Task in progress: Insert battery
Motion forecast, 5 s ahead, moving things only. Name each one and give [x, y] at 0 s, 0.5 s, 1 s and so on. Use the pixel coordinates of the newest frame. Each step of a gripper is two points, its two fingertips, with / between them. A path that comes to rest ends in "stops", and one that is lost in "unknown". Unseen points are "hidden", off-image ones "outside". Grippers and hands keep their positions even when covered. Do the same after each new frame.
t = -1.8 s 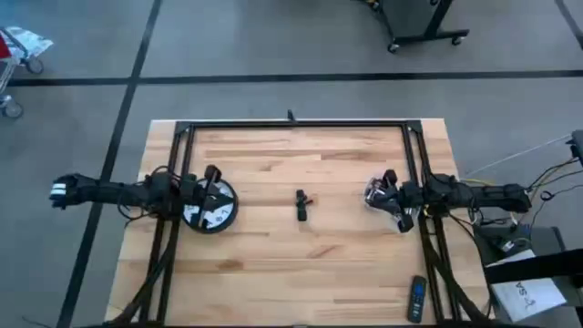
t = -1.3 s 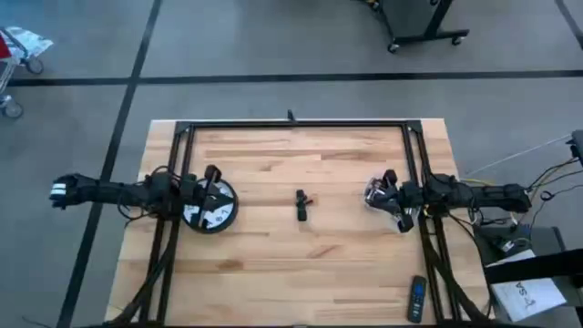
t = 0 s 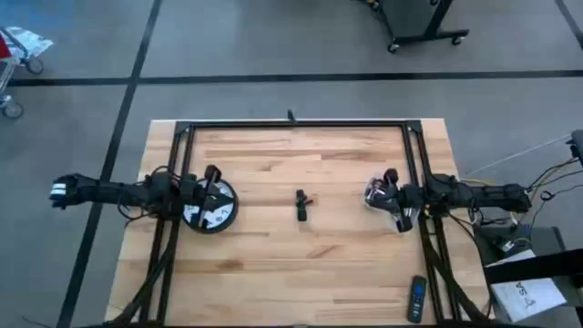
black flashlight with strap: [302, 205] [302, 205] [302, 205] [302, 205] [302, 205] hidden hidden hidden hidden hidden [287, 202]
left gripper: [232, 200]/[232, 201] [232, 200]/[232, 201] [232, 200]/[232, 201] [232, 200]/[232, 201] [232, 200]/[232, 201] [233, 200]/[233, 201] [233, 200]/[233, 201] [232, 200]/[232, 202] [234, 201]/[234, 203] [243, 199]/[243, 200] [252, 195]/[252, 196]
right gripper: [369, 200]/[369, 203] [372, 200]/[372, 202] [373, 197]/[373, 200] [361, 192]/[361, 194] [328, 187]/[328, 189] [310, 191]/[307, 196] [305, 198]/[296, 204] [307, 204]/[296, 207] [304, 203]/[297, 207] [297, 202]/[291, 208] [291, 201]/[287, 208]

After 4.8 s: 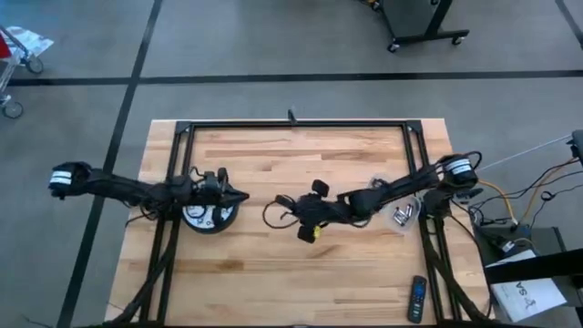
left gripper: [249, 195]/[249, 197] [256, 194]/[256, 196] [268, 193]/[267, 202] [278, 191]/[275, 206] [281, 190]/[277, 203] [282, 190]/[278, 202] [290, 198]/[288, 209] [295, 203]/[294, 214] [300, 207]/[299, 219] stops
right gripper: [291, 201]/[287, 209] [291, 200]/[287, 207] [286, 200]/[282, 207] [282, 199]/[277, 207] [281, 198]/[276, 206] [283, 198]/[278, 206] [300, 202]/[296, 211] [304, 205]/[300, 214] [304, 207]/[301, 216] stops

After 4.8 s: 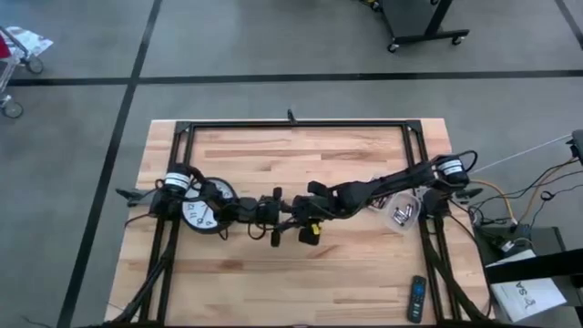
left gripper: [304, 210]/[302, 222] [292, 206]/[293, 218] [296, 207]/[297, 219] [300, 208]/[300, 221] [303, 210]/[303, 222] [303, 217]/[302, 229] [304, 218]/[302, 229] [305, 215]/[304, 230] [304, 213]/[304, 225] [300, 221]/[297, 232] [300, 225]/[297, 236]
right gripper: [304, 210]/[302, 219] [304, 210]/[302, 219] [304, 210]/[302, 219] [304, 210]/[302, 219] [304, 210]/[302, 219] [301, 215]/[301, 225] [301, 217]/[301, 226] [301, 215]/[302, 224] [302, 213]/[302, 223] [297, 220]/[300, 229] [297, 223]/[301, 231]

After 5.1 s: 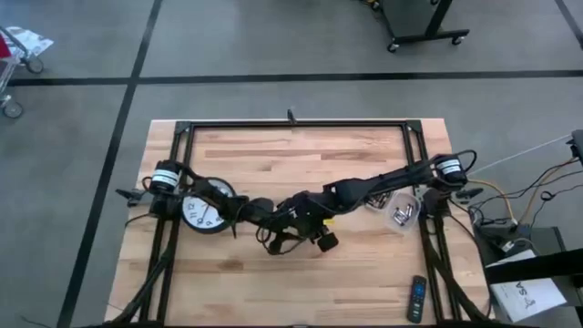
left gripper: [301, 226]/[297, 236] [302, 216]/[301, 226] [302, 206]/[304, 216] [303, 196]/[308, 206] [303, 196]/[308, 206] [304, 197]/[308, 207] [304, 198]/[308, 208] [304, 201]/[307, 211] [304, 204]/[306, 215] [302, 218]/[299, 229] [298, 240]/[290, 248]
right gripper: [297, 223]/[302, 231] [301, 215]/[301, 222] [304, 206]/[301, 212] [308, 198]/[301, 202] [308, 198]/[301, 202] [308, 198]/[301, 203] [308, 199]/[301, 203] [307, 201]/[301, 207] [305, 204]/[301, 211] [299, 216]/[301, 225] [291, 236]/[297, 243]

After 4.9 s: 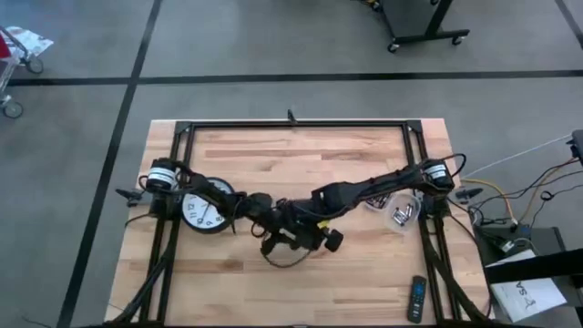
black flashlight with strap: hidden [287, 251] [291, 224] hidden hidden hidden hidden hidden hidden hidden hidden
left gripper: [299, 237]/[291, 245] [292, 251]/[283, 258] [292, 217]/[288, 228] [293, 198]/[295, 209] [294, 195]/[298, 206] [296, 195]/[301, 206] [297, 196]/[301, 207] [297, 196]/[301, 207] [297, 197]/[300, 208] [296, 202]/[298, 212] [292, 217]/[290, 226]
right gripper: [292, 234]/[298, 241] [285, 245]/[292, 251] [292, 220]/[294, 229] [297, 198]/[292, 206] [301, 196]/[294, 202] [302, 195]/[295, 201] [302, 196]/[295, 202] [302, 196]/[295, 202] [301, 197]/[295, 204] [299, 202]/[294, 209] [292, 216]/[288, 224]

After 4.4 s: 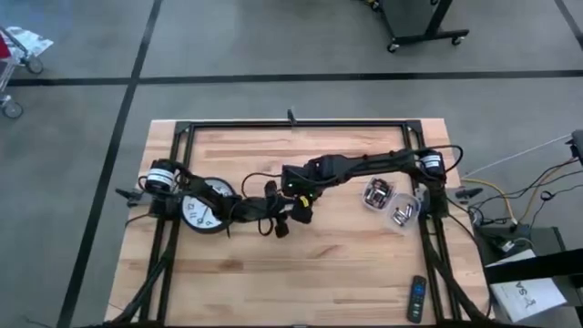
black flashlight with strap: hidden hidden hidden [278, 244] [272, 247] [277, 243] [291, 228] [302, 218] [305, 217] hidden hidden
left gripper: [297, 199]/[300, 210] [293, 214]/[291, 224] [289, 230]/[283, 238] [284, 244]/[274, 250] [276, 247]/[267, 253] [281, 241]/[272, 248] [293, 224]/[289, 233] [302, 212]/[301, 223] [309, 210]/[309, 221] stops
right gripper: [301, 199]/[295, 206] [294, 213]/[290, 221] [287, 227]/[284, 236] [280, 240]/[278, 249] [274, 241]/[272, 251] [279, 237]/[277, 246] [294, 222]/[294, 231] [305, 213]/[302, 221] stops

